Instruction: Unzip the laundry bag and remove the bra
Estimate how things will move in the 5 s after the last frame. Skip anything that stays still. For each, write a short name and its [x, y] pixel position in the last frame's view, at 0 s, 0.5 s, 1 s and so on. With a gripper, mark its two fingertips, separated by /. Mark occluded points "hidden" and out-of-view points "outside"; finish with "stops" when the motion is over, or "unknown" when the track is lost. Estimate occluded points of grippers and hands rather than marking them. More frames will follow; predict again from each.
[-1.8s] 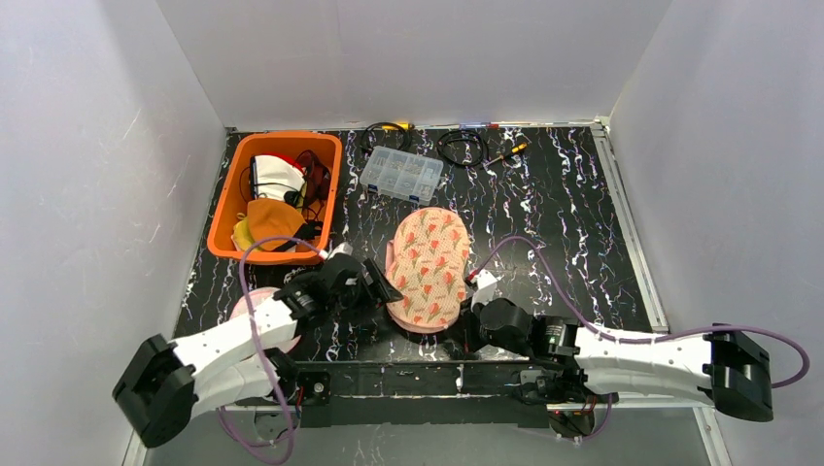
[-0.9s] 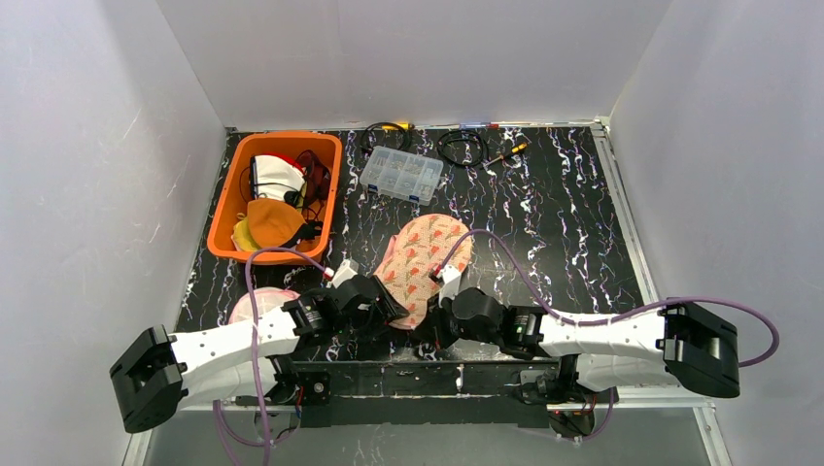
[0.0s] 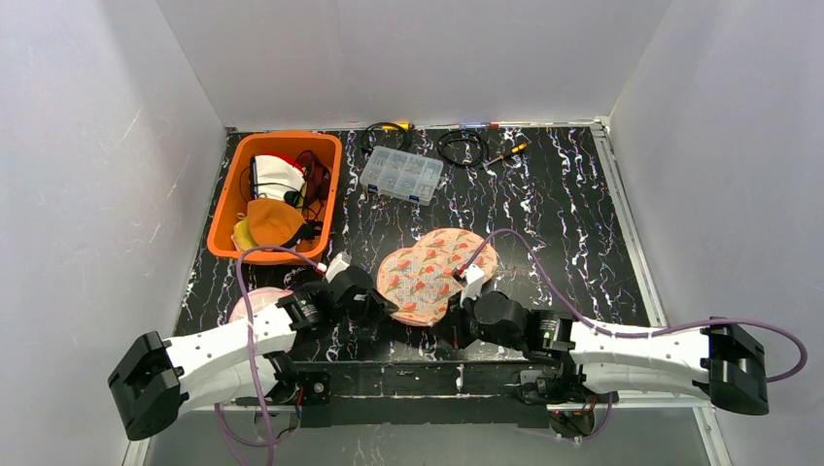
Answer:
pink patterned laundry bag: [435, 275] [439, 277] [439, 277] [445, 282] [450, 287] [451, 288] [449, 285] [432, 282] [419, 283] stops
robot's left gripper: [393, 307]/[395, 306] [384, 315]/[402, 300] [396, 330]/[416, 315] [401, 314]/[403, 313] [399, 315]/[402, 312] [373, 323]/[400, 309] [347, 326]/[374, 315] stops
robot's right gripper: [431, 329]/[431, 329] [438, 329]/[438, 329] [432, 332]/[432, 332] [429, 329]/[429, 329] [433, 331]/[436, 329] [437, 323]/[463, 323] [457, 309]/[477, 321] [451, 293]/[456, 294] [442, 299]/[466, 293] [450, 308]/[471, 312] [437, 305]/[440, 306]

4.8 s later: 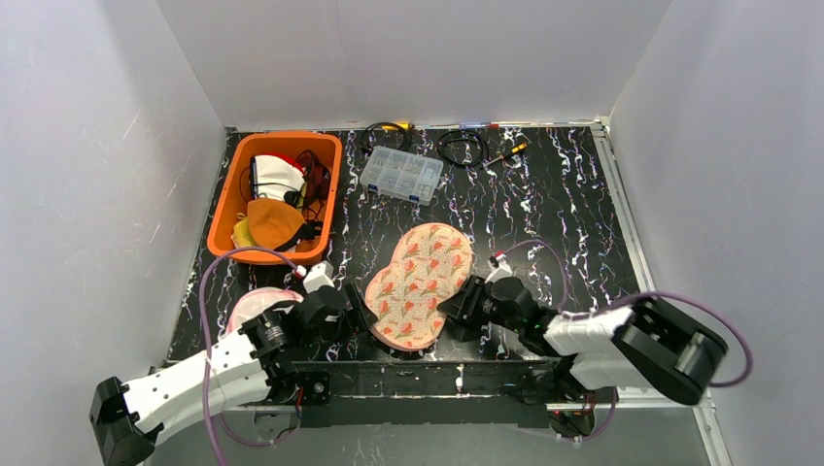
pink patterned laundry bag: [420, 286] [416, 276] [418, 274] [422, 275] [425, 275] [428, 276] [430, 278] [446, 282] [457, 285] stops
robot's left gripper: [349, 327]/[375, 317] [340, 329]/[367, 321] [337, 331]/[365, 324] [324, 329]/[352, 318] [317, 333]/[344, 319] [317, 334]/[344, 320] [324, 328]/[352, 316] [328, 326]/[356, 315] [340, 317]/[368, 309] [365, 296]/[391, 292] [360, 300]/[388, 295]
robot's right gripper: [439, 305]/[449, 308] [444, 292]/[447, 291] [452, 288]/[481, 277] [378, 309]/[399, 289] [392, 315]/[399, 306] [409, 292]/[409, 292] [475, 288]/[475, 288] [479, 291]/[516, 286] [426, 287]/[463, 272] [457, 292]/[485, 292] [459, 284]/[485, 288]

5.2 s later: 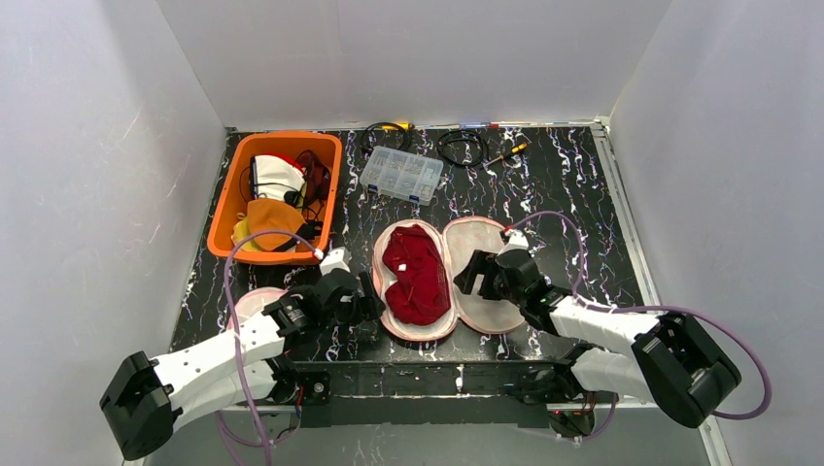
pink patterned laundry bag: [451, 277] [453, 277] [453, 277] [453, 277] [453, 277] [453, 277] [452, 276] [451, 275] [449, 275] [447, 275] [436, 268]
robot's left gripper: [356, 311]/[383, 305] [372, 296]/[392, 293] [405, 282]/[407, 281] [399, 286]/[401, 286] [401, 278]/[403, 277] [392, 284]/[394, 283] [393, 286]/[395, 285] [393, 284]/[395, 284] [390, 284]/[392, 283] [387, 291]/[389, 290] [389, 293]/[391, 292]
robot's right gripper: [456, 279]/[482, 282] [468, 258]/[495, 255] [448, 285]/[471, 288] [440, 275]/[460, 279] [433, 262]/[453, 267] [432, 268]/[451, 275] [429, 268]/[445, 273] [434, 265]/[453, 272] [434, 281]/[451, 293] [430, 284]/[446, 295] [422, 270]/[440, 278]

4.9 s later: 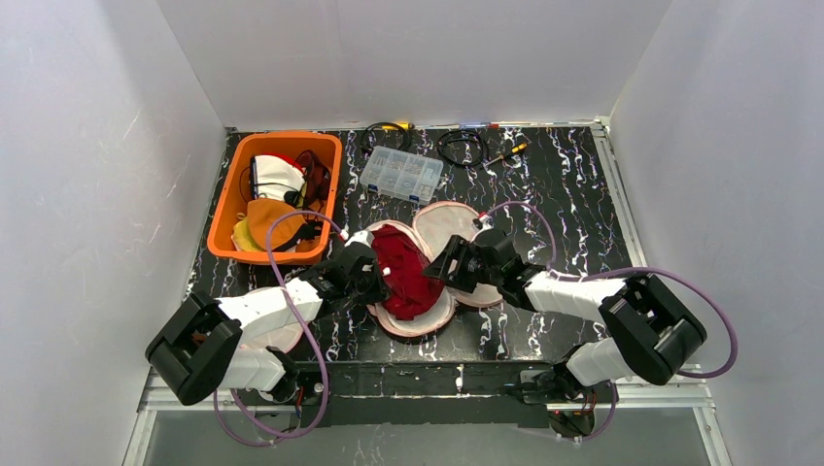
dark red bra: [404, 273] [402, 273] [401, 274] [399, 279] [402, 291] [403, 293] [402, 294] [410, 289] [405, 281] [409, 281] [415, 285]
robot's left gripper: [389, 293]/[390, 292] [390, 293]/[391, 292] [391, 293]/[392, 293] [386, 288]/[387, 288] [381, 297]/[383, 296] [382, 297]/[384, 297] [382, 296]/[384, 296] [376, 282]/[378, 282] [379, 288]/[381, 287] [366, 284]/[370, 283] [377, 290]/[389, 287]
robot's right gripper: [423, 271]/[440, 280] [421, 272]/[439, 279] [413, 283]/[422, 286] [419, 286]/[419, 286] [415, 309]/[433, 308] [409, 284]/[431, 284] [412, 290]/[414, 290] [415, 276]/[415, 276] [404, 265]/[404, 265] [412, 276]/[412, 276] [423, 285]/[435, 286]

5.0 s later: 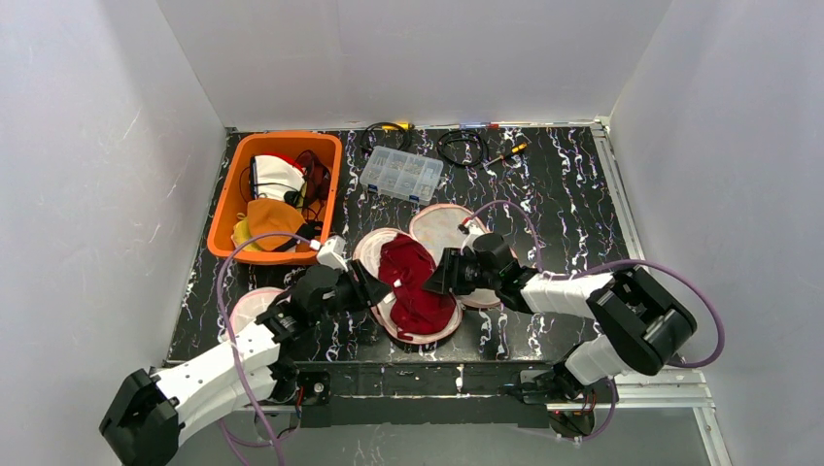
robot's left gripper: [378, 290]/[390, 287] [390, 295]/[403, 291] [403, 288]/[416, 282] [412, 287]/[424, 281] [421, 285]/[426, 283] [423, 283]/[424, 282] [423, 283]/[424, 282] [420, 284]/[427, 280] [423, 285]/[433, 277] [429, 280]/[431, 279] [427, 284]/[428, 283]
robot's right gripper: [423, 284]/[436, 285] [426, 285]/[438, 286] [430, 288]/[439, 289] [428, 292]/[437, 292] [426, 294]/[436, 294] [430, 286]/[447, 287] [435, 280]/[443, 281] [431, 275]/[431, 275] [431, 280]/[431, 280] [431, 282]/[431, 282] [434, 272]/[455, 276]

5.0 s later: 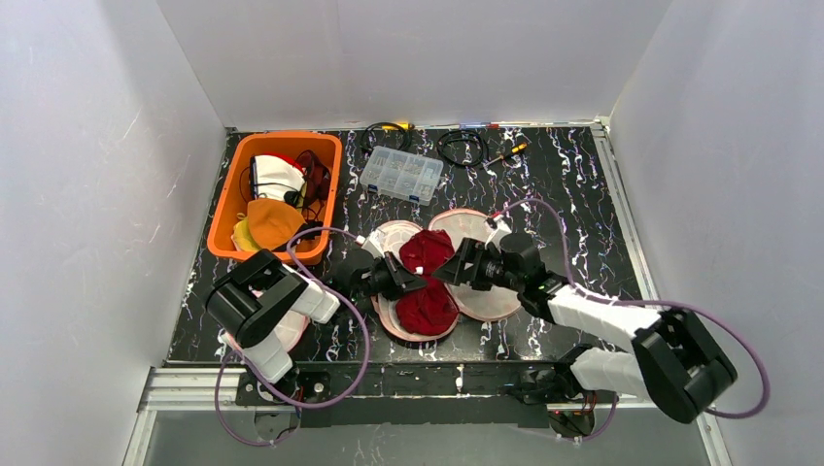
dark red bra: [426, 283] [415, 280] [391, 254] [331, 211] [304, 197] [306, 175] [301, 188] [294, 200] [291, 203] stops
robot's left gripper: [427, 284]/[428, 283] [421, 266]/[422, 265] [397, 236]/[399, 236] [330, 183]/[332, 183] [304, 166]/[306, 166] [304, 156]/[306, 156] [294, 175]/[296, 175] [280, 200]/[284, 200] [254, 193]/[278, 188] [298, 169]/[307, 166] [285, 175]/[289, 173]
robot's right gripper: [434, 272]/[455, 276] [456, 271]/[483, 270] [465, 269]/[492, 266] [473, 271]/[501, 267] [469, 276]/[495, 272] [466, 286]/[490, 280] [466, 298]/[490, 291] [467, 297]/[490, 291] [467, 297]/[491, 290] [465, 295]/[488, 290] [460, 289]/[484, 287]

